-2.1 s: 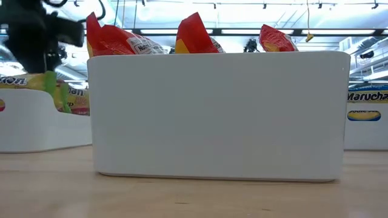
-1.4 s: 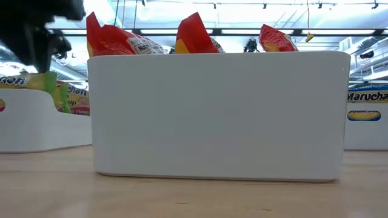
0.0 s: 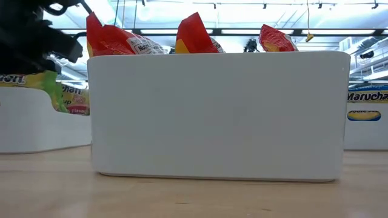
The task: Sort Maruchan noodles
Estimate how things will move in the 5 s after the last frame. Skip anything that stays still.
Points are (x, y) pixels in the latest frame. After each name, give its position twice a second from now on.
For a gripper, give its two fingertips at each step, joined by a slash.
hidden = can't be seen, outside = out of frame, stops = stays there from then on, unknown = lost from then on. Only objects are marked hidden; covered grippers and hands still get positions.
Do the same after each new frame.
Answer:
yellow-green noodle packet: (64, 109) (59, 111) (58, 112) (55, 112) (51, 112) (46, 112) (44, 113) (43, 113) stops
yellow-green noodle packet: hidden (73, 114) (73, 114) (72, 114) (70, 114) (68, 114) (64, 114) (62, 114) stops
left gripper: (39, 93)/(52, 91) (36, 93)/(46, 91) (43, 81)/(49, 79) (46, 83)/(51, 81) (39, 95)/(47, 93) (30, 100)/(40, 98) (42, 84)/(51, 83) (59, 72)/(65, 71) (41, 93)/(48, 91) (92, 23)/(96, 22) (108, 10)/(99, 17)

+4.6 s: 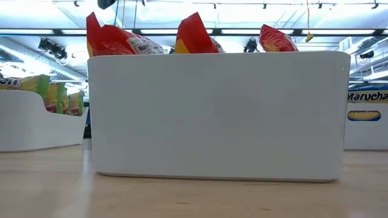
left gripper: (102, 9)/(105, 8) (110, 10)/(98, 19) (118, 12)/(90, 30) (79, 18)/(77, 21) (78, 33)/(76, 40) (90, 50)/(79, 66) (97, 60)/(81, 81) stops
right gripper: outside outside (281, 22)/(306, 53) (303, 7)/(314, 52) (310, 10)/(317, 51) (312, 19)/(320, 51) (309, 28)/(320, 53) (298, 39)/(316, 56) (295, 35)/(325, 55) (306, 46)/(329, 60) (312, 54)/(333, 66)

